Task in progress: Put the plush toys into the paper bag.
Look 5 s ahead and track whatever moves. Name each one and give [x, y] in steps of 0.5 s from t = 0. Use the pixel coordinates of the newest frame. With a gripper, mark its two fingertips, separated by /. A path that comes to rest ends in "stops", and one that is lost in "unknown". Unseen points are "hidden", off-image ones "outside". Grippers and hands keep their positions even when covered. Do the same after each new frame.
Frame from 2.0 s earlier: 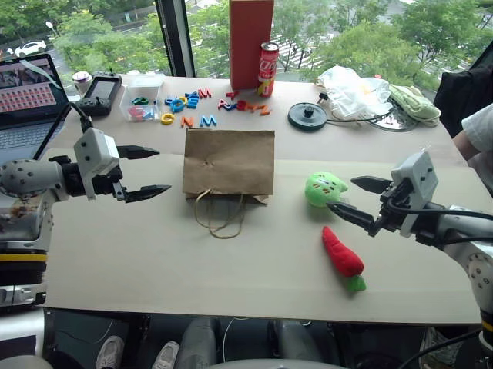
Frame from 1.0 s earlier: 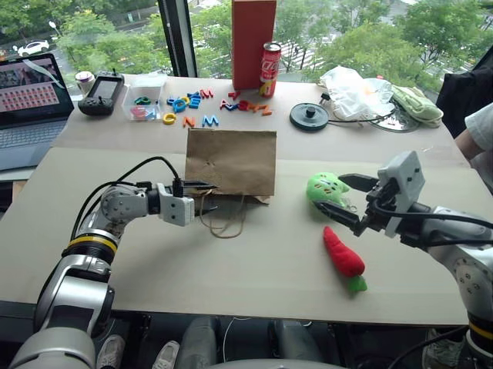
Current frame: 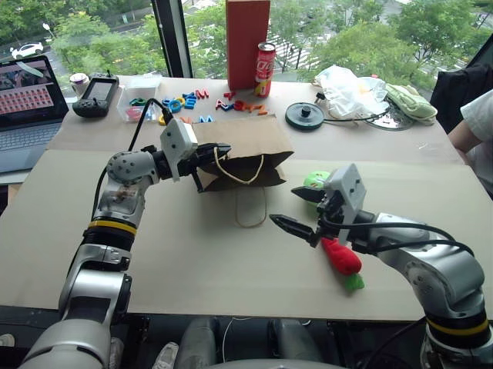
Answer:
brown paper bag: [240, 153] [246, 153] [249, 156] [250, 155] [251, 154] [251, 152] [251, 152] [251, 151] [252, 150] stops
green plush toy: [323, 190] [323, 190] [323, 190] [323, 190] [323, 190] [321, 190] [317, 191] [316, 191] [322, 164] [279, 171] [269, 172]
left gripper: [230, 147]/[230, 150] [240, 151]/[239, 154] [239, 141]/[239, 145] [241, 132]/[241, 135] [241, 132]/[240, 135] [240, 135]/[240, 138] [240, 135]/[240, 138] [241, 135]/[241, 138] [243, 129]/[243, 132] [245, 129]/[244, 132] [248, 131]/[247, 134]
right gripper: [291, 190]/[270, 216] [254, 174]/[246, 185] [247, 190]/[243, 196] [246, 189]/[242, 195] [251, 184]/[247, 190] [273, 173]/[266, 182] [307, 181]/[299, 192] [310, 185]/[303, 202] [322, 165]/[316, 172] [284, 173]/[279, 177] [272, 173]/[267, 177]

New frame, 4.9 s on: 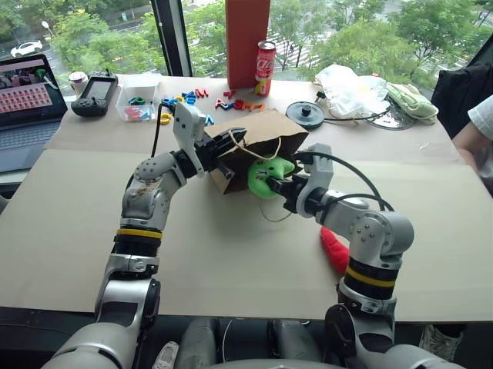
green plush toy: [269, 176] [270, 156] [264, 156] [263, 156] [263, 155] [263, 155] [262, 155] [265, 156] [271, 159] stops
red plush carrot: [342, 258] hidden [342, 258] [344, 258] [344, 261] [332, 245] [316, 214] [287, 196] [253, 179] [239, 166] [247, 170]
left gripper: [246, 130]/[246, 133] [252, 134]/[252, 137] [250, 136]/[250, 139] [243, 133]/[243, 136] [241, 138]/[240, 141] [241, 139]/[240, 142] [241, 136]/[241, 139] [245, 132]/[244, 135] [252, 137]/[251, 140] [250, 143]/[250, 146] [255, 143]/[254, 146]
right gripper: [272, 177]/[267, 181] [274, 156]/[269, 161] [275, 143]/[260, 153] [323, 181]/[301, 190] [341, 236]/[323, 251] [337, 239]/[322, 253] [323, 213]/[309, 223] [295, 197]/[284, 205] [258, 180]/[252, 188] [238, 163]/[231, 172] [253, 164]/[240, 179]

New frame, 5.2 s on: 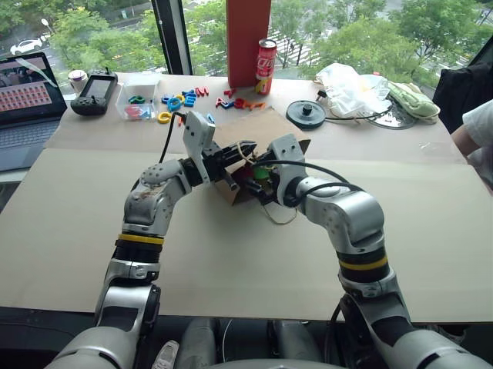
brown paper bag: [258, 154] [258, 154] [258, 154] [259, 158] [261, 163] [262, 168] [264, 170] [264, 170] [264, 170] [263, 169] [261, 167]
left gripper: [257, 143]/[256, 146] [256, 143]/[255, 146] [256, 142]/[255, 145] [249, 140]/[249, 143] [240, 139]/[241, 142] [236, 133]/[237, 136] [225, 136]/[230, 138] [207, 160]/[219, 167] [212, 177]/[225, 196] [225, 180]/[238, 203] [235, 179]/[248, 199]
right gripper: [260, 164]/[243, 181] [260, 201]/[250, 222] [267, 214]/[263, 228] [267, 197]/[263, 206] [268, 173]/[264, 178] [270, 163]/[265, 165] [298, 147]/[282, 157] [314, 153]/[291, 172] [291, 188]/[283, 198] [273, 179]/[270, 181] [259, 171]/[256, 173]

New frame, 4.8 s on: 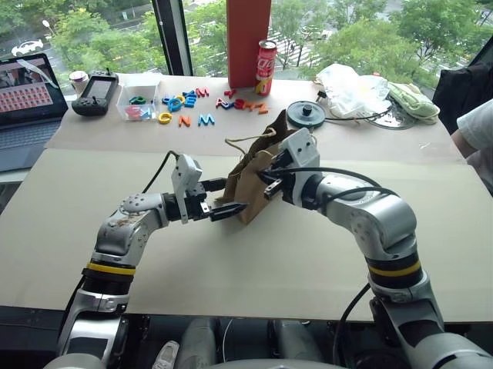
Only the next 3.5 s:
brown paper bag: [260, 168] [263, 165] [265, 161] [267, 158] [263, 156] [259, 194] [259, 219] [258, 219]
left gripper: [233, 181]/[248, 204] [238, 176]/[248, 191] [242, 171]/[247, 177] [245, 168]/[248, 171] [233, 164]/[236, 167] [226, 191]/[228, 194] [220, 205]/[224, 222] [214, 200]/[220, 230]
right gripper: [260, 171]/[257, 173] [258, 170]/[255, 173] [256, 170]/[253, 172] [262, 172]/[259, 174] [310, 161]/[308, 164] [337, 163]/[335, 165] [337, 182]/[336, 184] [338, 191]/[337, 194]

